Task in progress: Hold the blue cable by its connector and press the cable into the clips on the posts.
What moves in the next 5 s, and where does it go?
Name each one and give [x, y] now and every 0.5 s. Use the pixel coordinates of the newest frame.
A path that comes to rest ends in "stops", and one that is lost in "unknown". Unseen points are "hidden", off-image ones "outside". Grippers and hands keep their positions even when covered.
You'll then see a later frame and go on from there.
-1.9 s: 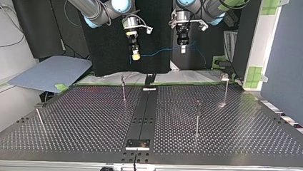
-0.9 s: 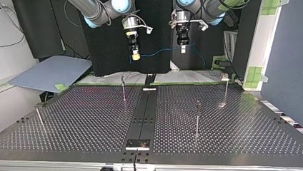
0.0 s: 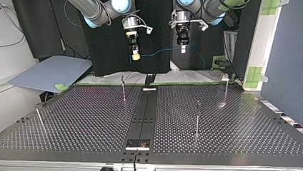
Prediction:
robot's left gripper: [183, 52] [183, 52] [183, 52] [183, 52] [183, 52] [186, 52] [198, 52] [200, 54] [198, 55] [198, 56] [198, 58]
robot's right gripper: [137, 56] [137, 56] [137, 56] [137, 56] [136, 53] [136, 53] [136, 53] [137, 56] [140, 59] stops

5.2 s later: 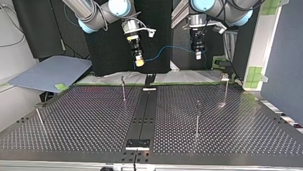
blue cable: [183, 49] [184, 57] [186, 62] [188, 67] [188, 66] [191, 70] [194, 76] [198, 83] [197, 88] [196, 94] [196, 97]
robot's left gripper: [199, 58] [198, 61] [199, 67] [205, 76] [199, 69] [204, 72] [216, 85] [218, 90] [215, 94] [213, 101] [212, 103]
robot's right gripper: [140, 62] [142, 65] [143, 67] [145, 67] [146, 68] [147, 74] [150, 83] [152, 89] [151, 93] [151, 97] [150, 101]

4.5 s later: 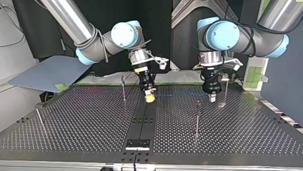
blue cable: [196, 94] [196, 97] [196, 100] [196, 101] [196, 102] [195, 108] [194, 109] stops
robot's left gripper: [213, 101] [212, 103] [211, 107] [213, 111] [212, 114] [212, 118] [215, 119] [214, 118] [210, 114] [209, 109] [207, 97]
robot's right gripper: [151, 97] [150, 101] [152, 102] [153, 103] [152, 105] [147, 110] [142, 112] [139, 114] stops

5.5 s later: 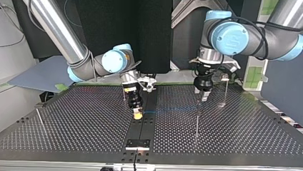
robot's left gripper: [201, 96] [199, 95] [199, 96] [198, 95] [194, 96] [189, 95] [184, 103] [184, 104] [185, 114] [186, 117] [186, 118]

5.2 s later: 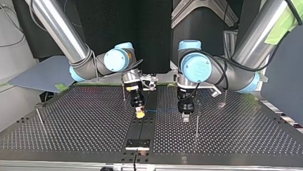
blue cable: [192, 110] [192, 109] [190, 108] [188, 106] [186, 104] [184, 103] [184, 102] [183, 100] [182, 99] [182, 97] [182, 95]
robot's left gripper: [186, 119] [183, 119] [177, 121] [169, 113] [161, 104] [155, 100] [151, 93] [143, 86] [139, 83] [137, 78] [138, 74]
robot's right gripper: [141, 112] [140, 111] [136, 109] [131, 99] [124, 93] [119, 89] [117, 83] [116, 80] [113, 74] [110, 73] [111, 71]

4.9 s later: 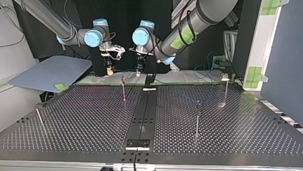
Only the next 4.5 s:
blue cable: [182, 95] [181, 94] [181, 94] [181, 95] [181, 96] [180, 98] [180, 101] [180, 102] stops
robot's left gripper: [138, 76] [138, 69] [137, 67] [133, 71] [130, 74] [128, 75] [126, 78] [130, 82] [129, 85] [131, 85]
robot's right gripper: [112, 70] [109, 71] [107, 73] [105, 74] [102, 75] [98, 78] [96, 80] [96, 81] stops

